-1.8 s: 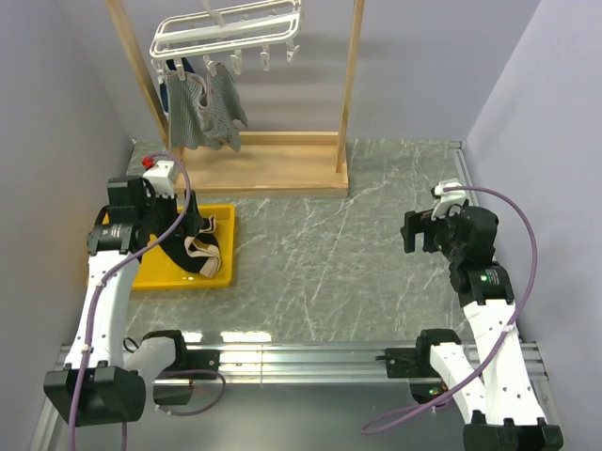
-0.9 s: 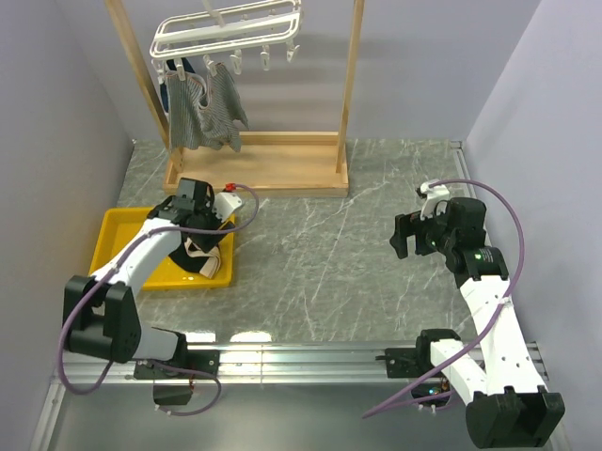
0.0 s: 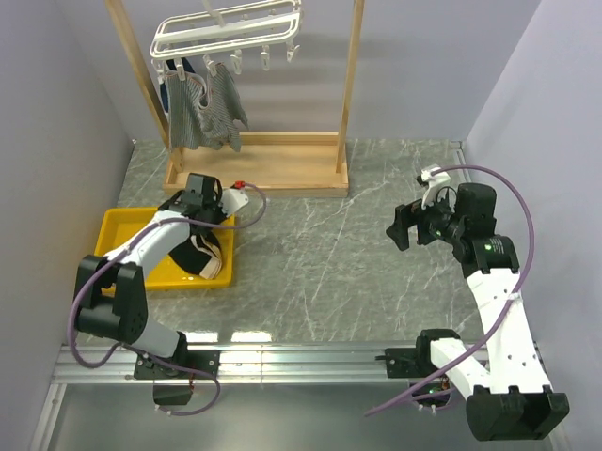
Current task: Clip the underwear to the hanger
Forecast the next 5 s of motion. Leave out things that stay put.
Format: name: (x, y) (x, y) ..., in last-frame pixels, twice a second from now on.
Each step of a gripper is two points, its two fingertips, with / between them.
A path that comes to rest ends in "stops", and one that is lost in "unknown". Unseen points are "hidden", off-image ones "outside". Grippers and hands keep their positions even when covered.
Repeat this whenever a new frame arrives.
black underwear with beige waistband: (193, 243) (242, 207) (279, 253) (290, 255) (299, 251) (303, 249) (306, 247) (317, 246) (324, 245) (325, 245) (332, 235)
robot's left gripper: (206, 222)/(206, 222) (239, 187)/(239, 187) (273, 223)/(273, 223) (284, 224)/(284, 224) (295, 217)/(295, 217) (304, 210)/(304, 210) (309, 203)/(309, 209) (274, 225)/(279, 254) (268, 260)/(270, 291) (279, 246)/(283, 275) (297, 236)/(297, 236)
robot's right gripper: (388, 230)/(416, 216) (384, 215)/(406, 186) (354, 237)/(360, 203) (327, 248)/(328, 224) (305, 245)/(310, 224) (302, 233)/(310, 215) (312, 215)/(312, 215) (325, 208)/(325, 208) (329, 214)/(329, 214) (330, 214)/(330, 214) (340, 211)/(340, 211)

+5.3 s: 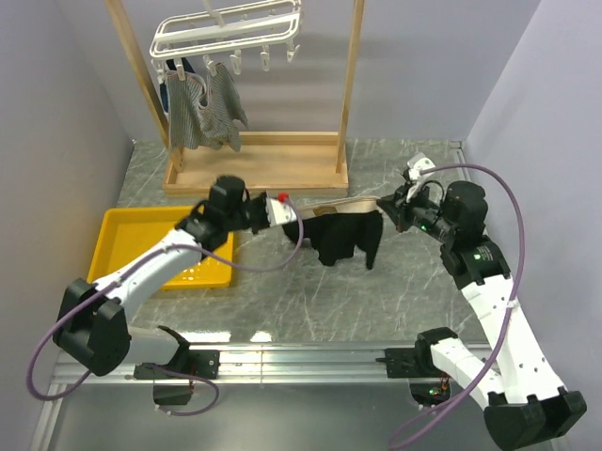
black underwear with beige waistband: (337, 228) (325, 246) (321, 293) (318, 261) (319, 256) stops
robot's left gripper: (283, 212)/(283, 212) (260, 246)/(260, 246) (270, 266)/(270, 266) (273, 232)/(273, 232) (263, 186)/(276, 209) (213, 112)/(244, 121) (225, 82)/(245, 87) (231, 70)/(247, 75) (236, 75)/(249, 80) (241, 68)/(246, 70) (245, 70)/(249, 72)
robot's right gripper: (378, 200)/(378, 200) (389, 234)/(389, 234) (369, 248)/(369, 248) (360, 215)/(361, 215) (361, 194)/(377, 183) (355, 118)/(378, 103) (296, 121)/(319, 96) (289, 118)/(308, 96) (285, 95)/(303, 78) (275, 85)/(292, 73) (259, 64)/(274, 54)

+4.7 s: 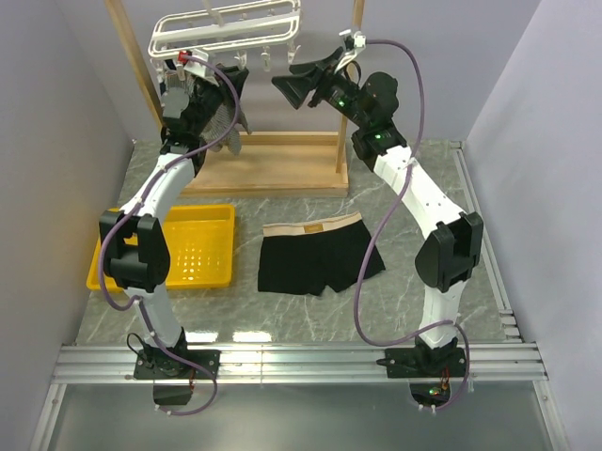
white clip hanger: (226, 33) (232, 34) (239, 36) (244, 37) stops
grey striped underwear: (206, 111) (210, 111) (214, 110) (216, 110) stops
navy underwear: (179, 87) (184, 87) (188, 87) (192, 86) (191, 86) (191, 86) (193, 86) stops
robot's left gripper: (243, 69)/(247, 70) (245, 70)/(249, 72) (252, 71)/(256, 74) (253, 73)/(257, 76) (253, 73)/(257, 76) (252, 74)/(256, 77) (253, 74)/(257, 77) (254, 74)/(257, 78) (250, 87)/(264, 103) (246, 175)/(260, 186) (258, 230)/(280, 231)
robot's right gripper: (272, 78)/(288, 67) (252, 68)/(266, 60) (246, 74)/(262, 65) (244, 77)/(262, 65) (244, 73)/(261, 61) (243, 71)/(259, 59) (244, 67)/(259, 56) (251, 60)/(253, 58) (254, 57)/(254, 57) stops

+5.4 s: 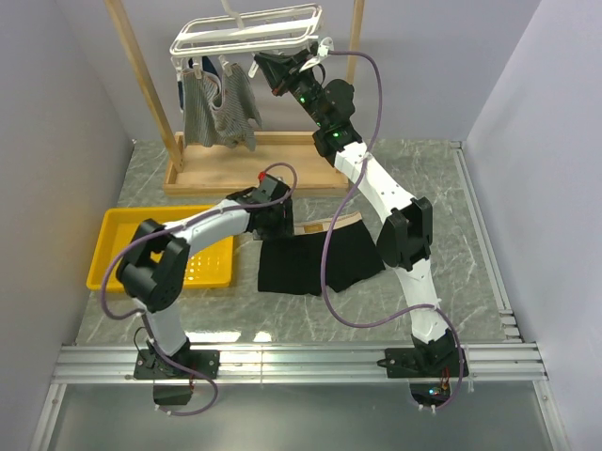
black underwear with beige waistband: (319, 256) (318, 256) (316, 254) (309, 247) (299, 235) (280, 200) (274, 174) (277, 159) (277, 153) (276, 146) (276, 138)
white clip hanger: (246, 35) (248, 35) (248, 35) (249, 35) (249, 36) (252, 36) (255, 36) stops
robot's left gripper: (270, 238)/(291, 237) (264, 242)/(288, 239) (263, 238)/(288, 235) (276, 231)/(278, 231) (274, 207)/(274, 207) (256, 161)/(256, 161) (262, 134)/(262, 134) (270, 115)/(270, 115) (262, 107)/(262, 107) (261, 98)/(261, 98) (259, 92)/(259, 92)

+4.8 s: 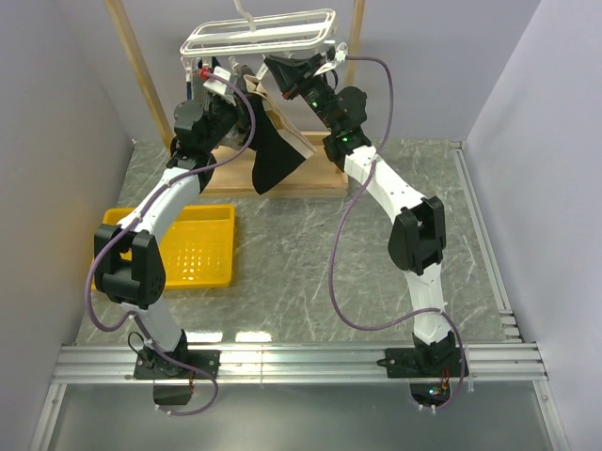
black underwear with beige waistband: (276, 140) (277, 135) (277, 131) (277, 126) (277, 125) (278, 124) (279, 128) (275, 131) (273, 129) (273, 126) (274, 123)
robot's left gripper: (259, 93)/(259, 93) (260, 89)/(260, 89) (261, 85)/(261, 85) (262, 80)/(262, 80) (263, 79)/(263, 79) (262, 74)/(262, 74) (263, 78)/(264, 79) (260, 89)/(268, 92) (254, 96)/(267, 101) (247, 104)/(263, 110) (241, 111)/(259, 119)
robot's right gripper: (266, 59)/(266, 59) (266, 59)/(266, 59) (265, 60)/(265, 60) (265, 60)/(265, 60) (261, 62)/(267, 58) (251, 71)/(265, 61) (253, 98)/(268, 86) (283, 118)/(296, 103) (314, 105)/(327, 94) (312, 93)/(323, 84) (312, 91)/(324, 82)

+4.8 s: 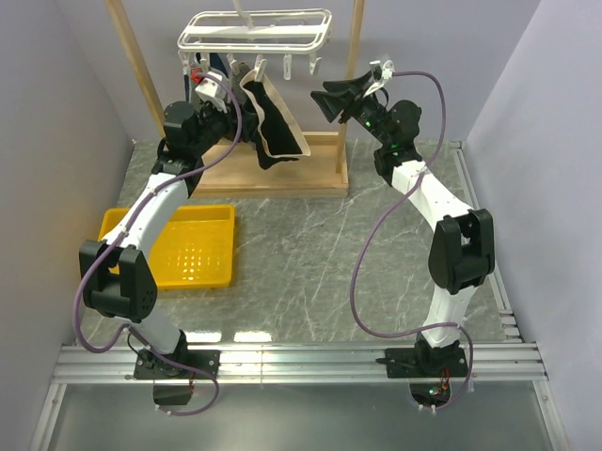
robot's left gripper: (244, 109)/(262, 116) (236, 120)/(254, 128) (228, 133)/(247, 141) (230, 124)/(244, 132) (257, 93)/(267, 104) (287, 70)/(304, 82) (297, 58)/(318, 64) (300, 57)/(319, 60) (306, 59)/(320, 61) (314, 59)/(316, 59) (314, 56)/(317, 57)
robot's right gripper: (312, 92)/(324, 83) (312, 90)/(324, 81) (312, 92)/(323, 83) (312, 89)/(323, 79) (309, 76)/(321, 66) (305, 69)/(309, 65) (303, 70)/(307, 67) (303, 71)/(307, 68) (301, 74)/(305, 71) (303, 76)/(308, 72) (320, 112)/(332, 98)

